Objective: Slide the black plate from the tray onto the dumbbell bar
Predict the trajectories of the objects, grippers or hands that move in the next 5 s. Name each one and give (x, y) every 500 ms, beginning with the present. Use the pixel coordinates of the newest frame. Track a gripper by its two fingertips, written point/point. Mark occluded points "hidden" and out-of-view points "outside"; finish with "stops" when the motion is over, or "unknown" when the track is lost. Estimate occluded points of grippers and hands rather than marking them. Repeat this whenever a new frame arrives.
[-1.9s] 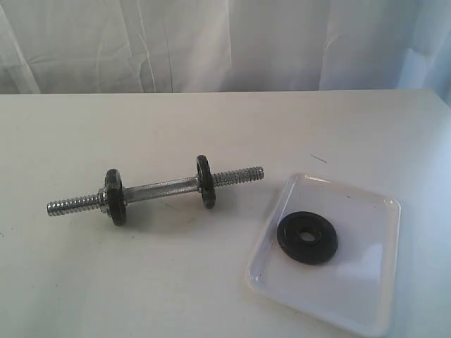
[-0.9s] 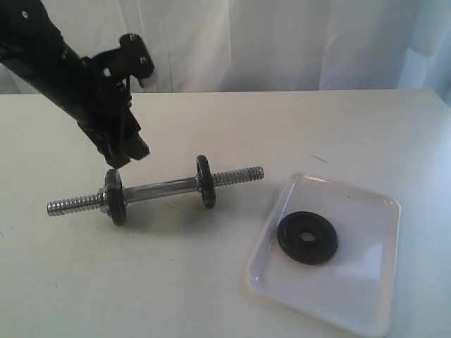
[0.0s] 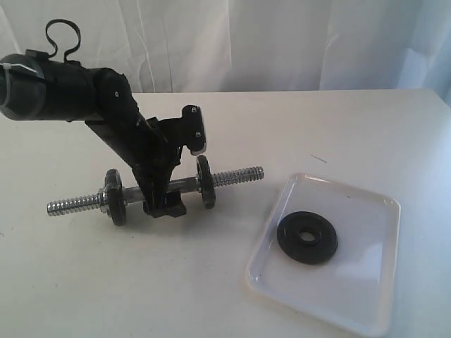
chrome dumbbell bar with plates: (158, 190) (158, 190) (158, 190) (158, 190) (157, 192) (156, 193) (153, 200) (144, 213) (137, 222) (132, 221) (128, 219)
robot's left gripper: (176, 167)/(187, 214) (178, 174)/(191, 220) (181, 173)/(197, 217) (180, 182)/(193, 221) (182, 195)/(188, 210) (182, 192)/(190, 206) (178, 198)/(189, 211) (168, 208)/(180, 220) (160, 219)/(172, 232) (149, 223)/(162, 237) (150, 207)/(163, 221)

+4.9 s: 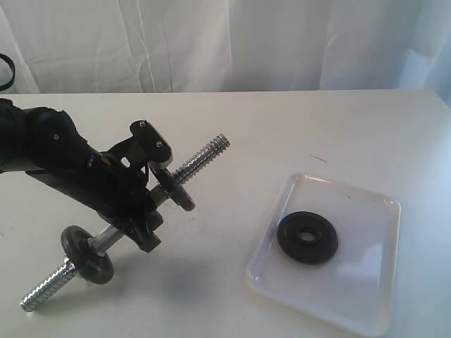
chrome dumbbell bar with plates: (129, 220) (125, 218) (101, 258) (101, 255) (101, 253) stops
robot's left gripper: (151, 207)/(163, 221) (144, 206)/(157, 221) (125, 244)/(138, 260) (125, 236)/(139, 252) stops
robot's right gripper: (450, 276)/(450, 276) (450, 276)/(450, 276) (450, 276)/(450, 276) (450, 276)/(450, 276) outside outside outside (307, 132)/(335, 122) (277, 218)/(323, 202) (274, 220)/(326, 204) (273, 215)/(322, 195)

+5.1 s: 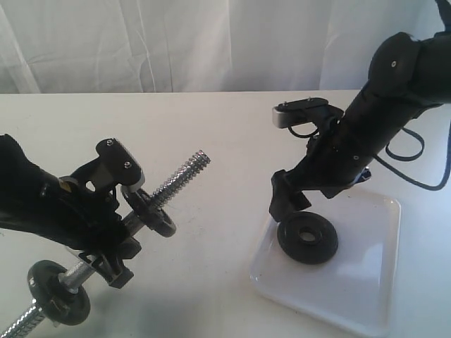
black weight plate: (307, 237) (307, 237) (307, 237) (307, 238) (305, 239) (307, 237) (305, 243) (279, 179) (248, 122) (240, 135) (227, 141)
robot's right gripper: (274, 219)/(321, 198) (283, 239)/(326, 214) (281, 247)/(324, 223) (277, 252)/(319, 225) (285, 263)/(323, 226) (286, 264)/(323, 227) (288, 263)/(324, 231) (251, 181)/(297, 177) (218, 104)/(256, 132) (216, 117)/(254, 148) (187, 127)/(227, 158)

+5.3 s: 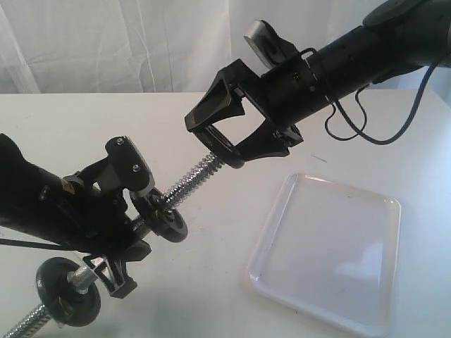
black weight plate: (218, 143) (218, 142) (218, 140) (218, 138) (219, 136) (223, 135) (226, 132) (225, 129) (217, 138) (214, 142) (215, 146)
chrome dumbbell bar with plates: (113, 251) (114, 249) (115, 246) (116, 243) (116, 240) (116, 235) (116, 232) (116, 232) (112, 233) (111, 234) (115, 234)
robot's left gripper: (137, 231)/(150, 250) (138, 228)/(151, 247) (139, 225)/(151, 244) (139, 223)/(152, 242) (140, 220)/(152, 239) (140, 216)/(153, 234) (137, 210)/(151, 227) (137, 210)/(151, 227) (135, 211)/(149, 228) (134, 212)/(147, 230) (136, 215)/(149, 233)
robot's right gripper: (186, 127)/(227, 158) (186, 126)/(226, 156) (186, 123)/(226, 153) (186, 122)/(226, 152) (191, 118)/(230, 149) (197, 116)/(236, 147) (196, 115)/(235, 147) (196, 111)/(236, 142) (184, 124)/(226, 152) (182, 128)/(224, 152) (185, 129)/(225, 153)

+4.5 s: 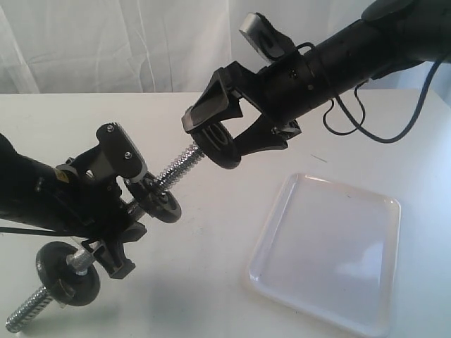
black weight plate: (214, 142) (215, 146) (212, 150) (207, 152) (189, 180) (167, 214) (187, 195) (220, 173) (233, 158) (233, 144) (233, 134)
chrome dumbbell bar with plates: (111, 234) (115, 234) (118, 234) (119, 233) (116, 243) (113, 255) (136, 234) (170, 210) (187, 197) (195, 188) (202, 181)
robot's left gripper: (134, 212)/(147, 230) (136, 215)/(149, 233) (140, 212)/(153, 230) (140, 210)/(154, 228) (141, 211)/(154, 230) (133, 239)/(143, 260) (150, 228)/(161, 247) (196, 181)/(209, 194) (222, 171)/(236, 180) (222, 169)/(238, 174) (218, 156)/(235, 157)
robot's right gripper: (182, 128)/(224, 152) (185, 129)/(225, 153) (181, 134)/(222, 159) (175, 138)/(215, 160) (164, 105)/(207, 133) (202, 55)/(221, 67) (272, 74)/(272, 74) (333, 128)/(333, 128) (424, 169)/(424, 169) outside outside

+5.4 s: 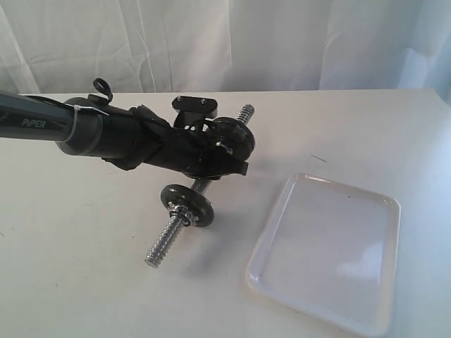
black weight plate: (233, 136) (237, 142) (239, 144) (246, 147) (253, 149) (253, 149) (252, 149) (247, 147) (249, 148) (248, 148) (254, 150)
chrome dumbbell bar with plates: (202, 182) (204, 187) (207, 187) (219, 187) (228, 188) (228, 188) (225, 187) (219, 185) (221, 187) (221, 186) (228, 188)
robot's left gripper: (220, 161)/(237, 162) (223, 166)/(240, 167) (224, 173)/(241, 173) (227, 137)/(254, 134) (236, 133)/(239, 133) (233, 162)/(235, 162) (231, 158)/(233, 158) (226, 146)/(228, 146) (224, 172)/(226, 172) (226, 176)/(228, 176) (227, 177)/(229, 177)

